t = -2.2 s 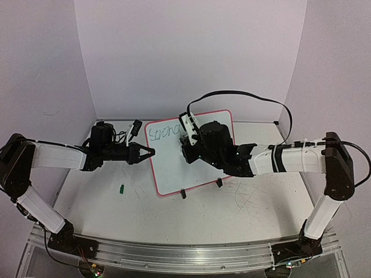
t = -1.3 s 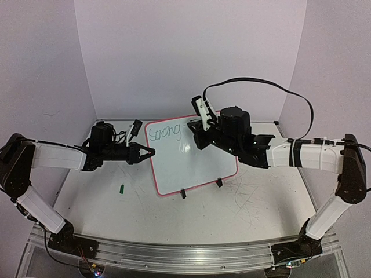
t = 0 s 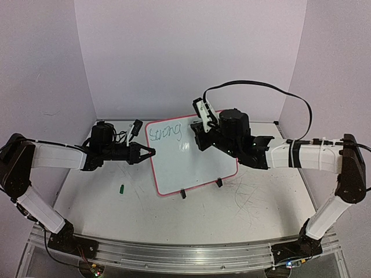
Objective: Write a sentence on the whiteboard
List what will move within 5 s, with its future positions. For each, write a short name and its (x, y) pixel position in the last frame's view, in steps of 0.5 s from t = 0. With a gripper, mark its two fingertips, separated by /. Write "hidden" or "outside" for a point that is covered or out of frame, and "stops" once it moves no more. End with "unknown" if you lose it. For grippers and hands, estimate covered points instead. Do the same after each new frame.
marker pen: (198, 122) (197, 123) (195, 119) (195, 120) (194, 120) (194, 121) (194, 121) (194, 121) (196, 120) (207, 112) (198, 123)
right gripper: (190, 125)/(194, 123) (190, 126)/(193, 123) (188, 121)/(192, 119) (188, 122)/(191, 120) (188, 123)/(191, 120) (188, 123)/(191, 121) (187, 124)/(191, 121) (187, 124)/(191, 122) (190, 122)/(193, 120) (199, 114)/(202, 112) (190, 126)/(194, 124)

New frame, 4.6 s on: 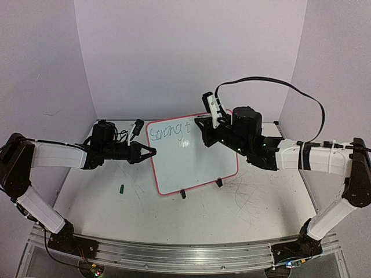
marker pen: (202, 117) (197, 125) (199, 122) (200, 120) (199, 117) (199, 117) (200, 119) (201, 121) (201, 123) (202, 121) (204, 120)
right gripper: (194, 120)/(198, 118) (190, 127)/(193, 125) (192, 125)/(195, 123) (193, 123)/(197, 121) (193, 119)/(197, 117) (194, 119)/(197, 117) (194, 121)/(197, 119) (194, 124)/(198, 121) (195, 125)/(198, 123) (196, 123)/(199, 121) (198, 122)/(201, 120)

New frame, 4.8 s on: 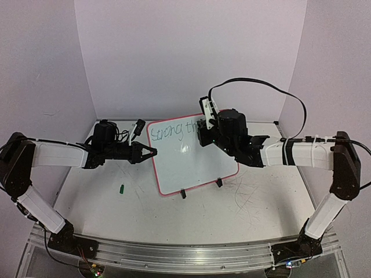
marker pen: (202, 120) (205, 120) (208, 120) (207, 119) (206, 119) (206, 122) (207, 128) (209, 124) (210, 120) stops
right gripper: (197, 122)/(200, 120) (199, 122)/(203, 120) (202, 122)/(206, 120) (200, 121)/(204, 119) (200, 121)/(203, 119) (201, 124)/(204, 122) (201, 131)/(205, 128) (203, 126)/(206, 124) (204, 122)/(208, 120) stops

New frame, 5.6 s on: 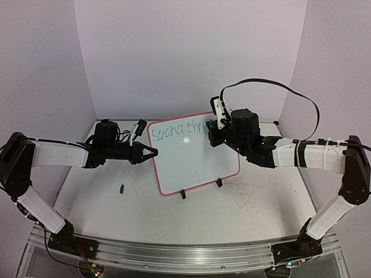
marker pen: (212, 121) (210, 120) (210, 121) (210, 124) (213, 126) (212, 122) (217, 118) (221, 117) (218, 118) (218, 118) (218, 121)
right gripper: (206, 123)/(209, 121) (205, 123)/(209, 120) (204, 123)/(208, 121) (205, 126)/(208, 124) (208, 127)/(211, 126) (207, 124)/(211, 122) (212, 119)/(216, 118) (215, 119)/(218, 117) (213, 120)/(216, 118) (212, 120)/(216, 118) (212, 123)/(216, 121)

